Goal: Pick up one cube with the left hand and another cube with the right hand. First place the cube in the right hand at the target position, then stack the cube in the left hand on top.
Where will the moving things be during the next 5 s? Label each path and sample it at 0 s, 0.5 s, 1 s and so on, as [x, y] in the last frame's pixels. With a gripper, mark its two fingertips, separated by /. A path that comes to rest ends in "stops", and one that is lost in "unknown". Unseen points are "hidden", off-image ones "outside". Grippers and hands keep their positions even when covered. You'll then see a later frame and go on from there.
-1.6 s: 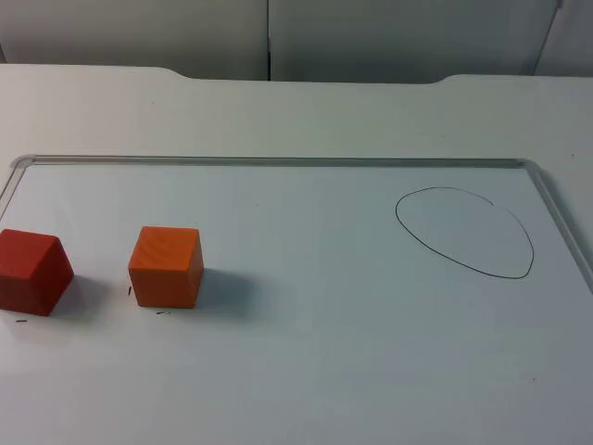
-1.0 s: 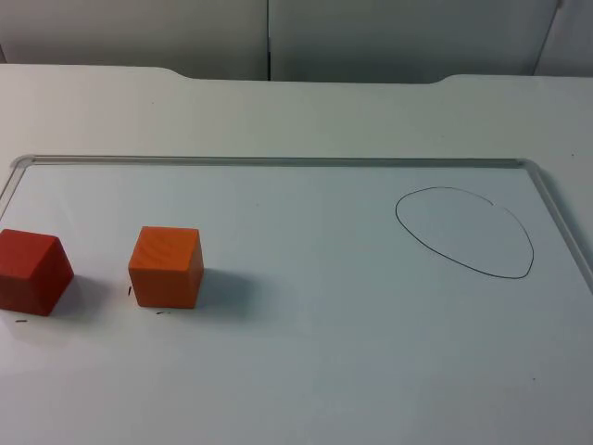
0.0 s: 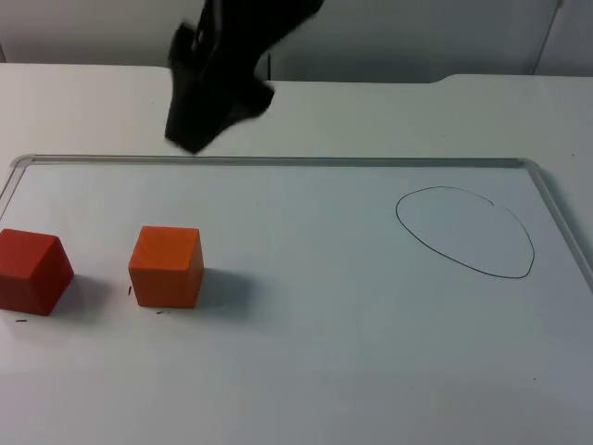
orange cube: [167, 267] [164, 269] [161, 271] [166, 239] [204, 72] hidden hidden hidden hidden hidden hidden
right gripper: [181, 146]/[195, 107] [170, 205]/[184, 161] [160, 264]/[173, 215] [159, 277]/[172, 226] [192, 102]/[206, 65] outside outside outside outside outside outside

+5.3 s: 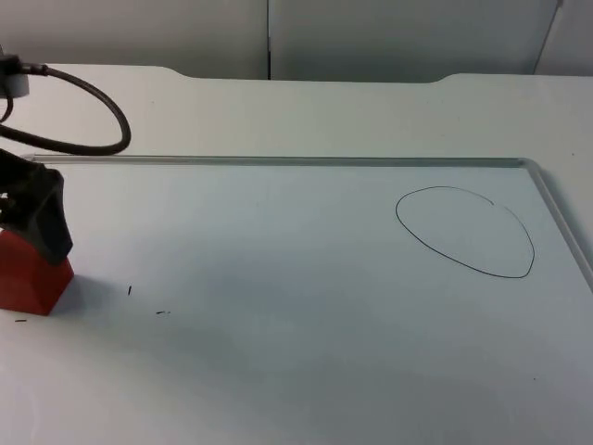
orange cube: hidden hidden hidden hidden hidden hidden hidden [513, 19] [513, 111] [493, 190] [484, 199]
red cube: [31, 272] [31, 272] [26, 268] [9, 182] hidden hidden hidden hidden hidden hidden hidden
left gripper: [61, 258]/[0, 254] [68, 272]/[0, 266] [60, 271]/[0, 264] [35, 185]/[0, 180] outside outside outside outside outside outside outside
right gripper: outside outside outside outside outside outside outside outside [481, 128]/[528, 112] [463, 205]/[510, 188] [455, 213]/[501, 197]

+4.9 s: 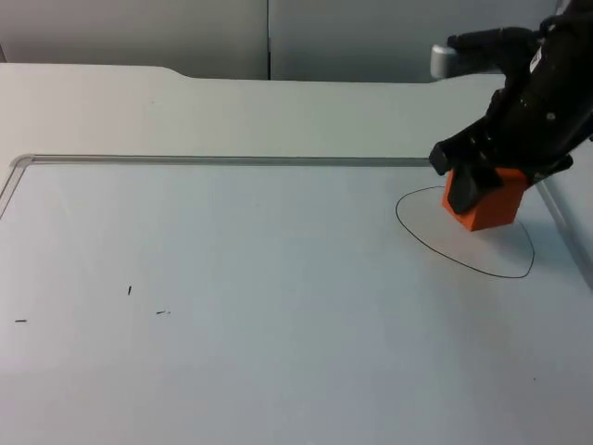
orange cube: [485, 194] [481, 219] stops
red cube: hidden hidden hidden hidden hidden hidden [378, 0] [505, 63] [530, 106] [521, 128] [512, 151]
left gripper: outside outside outside outside outside outside outside [542, 76]/[519, 51] [554, 117]/[532, 91] [546, 139]/[524, 114] [538, 162]/[516, 137]
right gripper: [456, 209]/[502, 192] [452, 233]/[498, 215] [447, 234]/[506, 213] outside outside outside outside outside outside outside outside

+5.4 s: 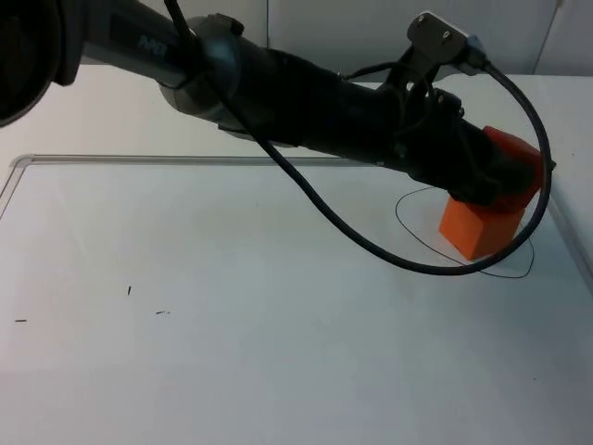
red cube: [505, 169] [504, 175] [507, 180] [513, 185] stops
left gripper: [532, 180]/[510, 155] [526, 188]/[506, 162] [523, 182]/[502, 160] [516, 181]/[492, 159] [497, 179]/[472, 155] [461, 133]/[436, 108] outside outside outside outside outside

